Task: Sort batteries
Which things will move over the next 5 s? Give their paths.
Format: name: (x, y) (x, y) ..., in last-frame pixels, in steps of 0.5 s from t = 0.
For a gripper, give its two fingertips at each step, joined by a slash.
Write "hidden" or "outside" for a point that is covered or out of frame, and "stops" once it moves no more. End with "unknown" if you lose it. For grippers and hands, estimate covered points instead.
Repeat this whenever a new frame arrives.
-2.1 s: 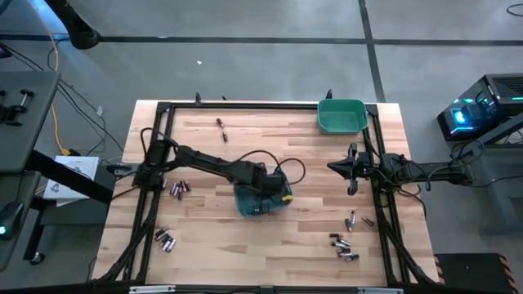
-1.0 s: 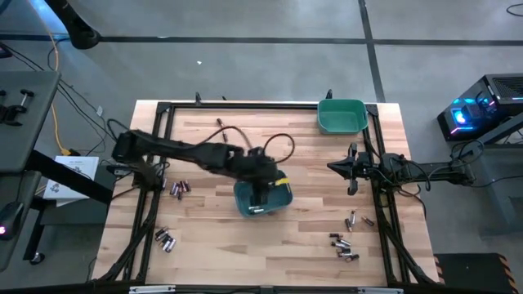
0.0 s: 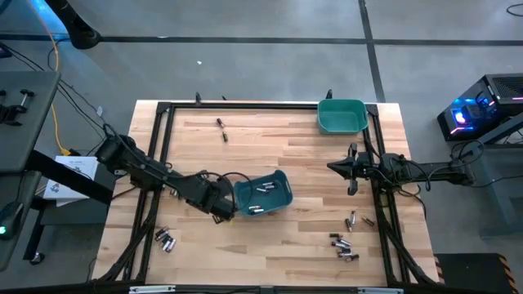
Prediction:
robot's left gripper: (216, 192)/(218, 196) (190, 187)/(197, 193) (176, 198)/(183, 202) (172, 197)/(180, 200) (167, 199)/(172, 202) (173, 193)/(177, 197) (182, 186)/(186, 190) (184, 178)/(189, 186) (181, 177)/(183, 185) (184, 177)/(184, 178) (231, 165)/(231, 166)

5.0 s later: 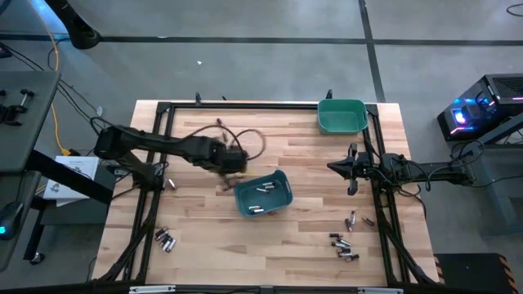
copper and black battery: hidden (255, 147) (264, 142) (274, 135) (282, 131) (288, 128) (291, 126) stops
copper and black battery: hidden (249, 143) (258, 138) (267, 132) (275, 128) (279, 125) (283, 122) stops
copper and black battery: hidden (247, 149) (256, 144) (266, 137) (273, 132) (278, 129) (281, 126) stops
robot's left gripper: (231, 165)/(231, 166) (263, 186)/(263, 187) (263, 187)/(263, 191) (255, 171)/(257, 180) (197, 181)/(202, 189) (175, 176)/(173, 188) (177, 175)/(171, 184) (178, 179)/(177, 181) (191, 166)/(191, 167) (251, 159)/(252, 161) (262, 193)/(262, 195)

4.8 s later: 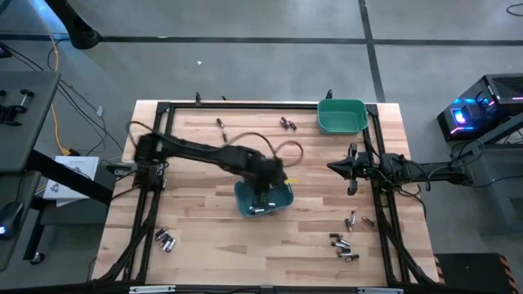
robot's left gripper: (267, 188)/(267, 190) (261, 192)/(261, 196) (248, 171)/(250, 179) (198, 171)/(203, 179) (166, 176)/(174, 187) (162, 180)/(168, 186) (160, 180)/(160, 180) (161, 181)/(161, 181) (162, 181)/(162, 181) (175, 177)/(175, 177) (175, 184)/(177, 187)

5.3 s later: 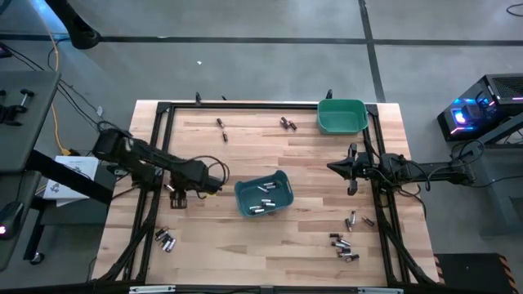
dark teal bin: (264, 194) (264, 194) (264, 194) (271, 195) (280, 198) stops
silver and black battery: (263, 189) (263, 189) (263, 189) (270, 192) (279, 196) hidden hidden hidden (282, 191) stops
silver and black battery: (269, 204) (269, 204) (269, 204) (276, 205) (284, 206) stops
silver and black battery: (266, 200) (266, 200) (266, 200) (276, 198) (291, 198) stops
silver and black battery: (169, 188) (169, 188) (177, 186) (182, 185) hidden hidden hidden hidden (270, 197) stops
robot's left gripper: (172, 181)/(171, 192) (172, 181)/(170, 191) (174, 188)/(173, 190) (202, 175)/(202, 177) (268, 174)/(268, 176) (280, 199)/(280, 201) (276, 191)/(277, 197) (260, 176)/(263, 185) (211, 217)/(219, 224) (177, 254)/(188, 258) (172, 250)/(181, 254)

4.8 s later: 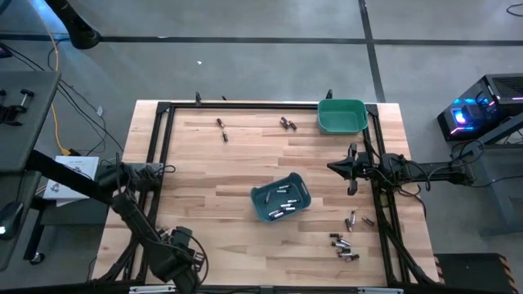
robot's left gripper: (173, 250)/(183, 253) (171, 246)/(180, 250) (172, 246)/(181, 249) (167, 243)/(176, 247) (169, 244)/(178, 247) (173, 242)/(177, 244) (175, 237)/(179, 239) (171, 247)/(177, 250) (180, 247)/(183, 248) (218, 215)/(219, 216) (277, 190)/(278, 191)

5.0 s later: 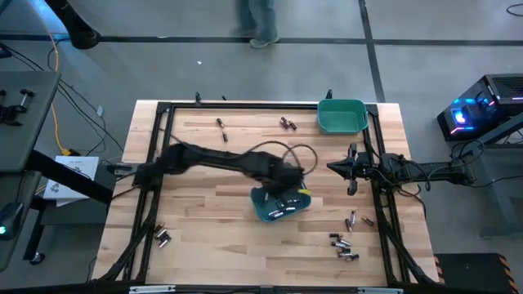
robot's left gripper: (277, 190)/(278, 191) (278, 196)/(278, 197) (279, 193)/(282, 198) (270, 184)/(273, 191) (228, 228)/(231, 233) (186, 234)/(190, 237) (167, 241)/(174, 244) (165, 240)/(172, 244) (164, 241)/(171, 245) (169, 245)/(174, 247) (167, 246)/(172, 249)

